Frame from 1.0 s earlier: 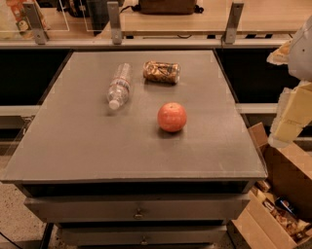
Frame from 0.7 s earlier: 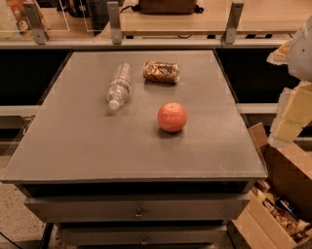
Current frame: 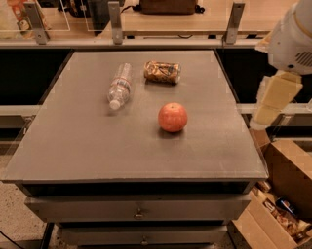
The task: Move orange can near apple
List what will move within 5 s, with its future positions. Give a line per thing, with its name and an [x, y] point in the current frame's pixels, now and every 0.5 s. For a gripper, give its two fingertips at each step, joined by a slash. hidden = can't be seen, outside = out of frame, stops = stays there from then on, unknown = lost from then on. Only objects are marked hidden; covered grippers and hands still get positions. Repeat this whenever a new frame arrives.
robot gripper: [257, 126]/[257, 47] [239, 106]/[243, 33] [225, 92]/[230, 25] [213, 87]/[220, 27] [204, 87]/[211, 30] [195, 87]/[200, 37] [187, 88]/[191, 41] [180, 88]/[185, 45] [170, 90]/[175, 51] [170, 91]/[175, 53] [170, 90]/[175, 55]

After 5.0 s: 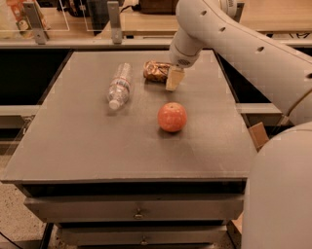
orange can: [161, 72] [161, 72] [161, 73] [161, 73] [162, 74] [169, 75] [177, 76] [181, 79] [181, 84] [184, 87] [184, 90]
robot gripper: [170, 90]/[175, 55] [171, 87]/[174, 64] [171, 86]/[174, 66] [172, 86]/[174, 67] [173, 87]/[175, 68] [181, 87]/[182, 67] [190, 88]/[189, 66] [196, 90]/[194, 67] [196, 96]/[195, 72] [198, 107]/[194, 64] [206, 114]/[196, 56]

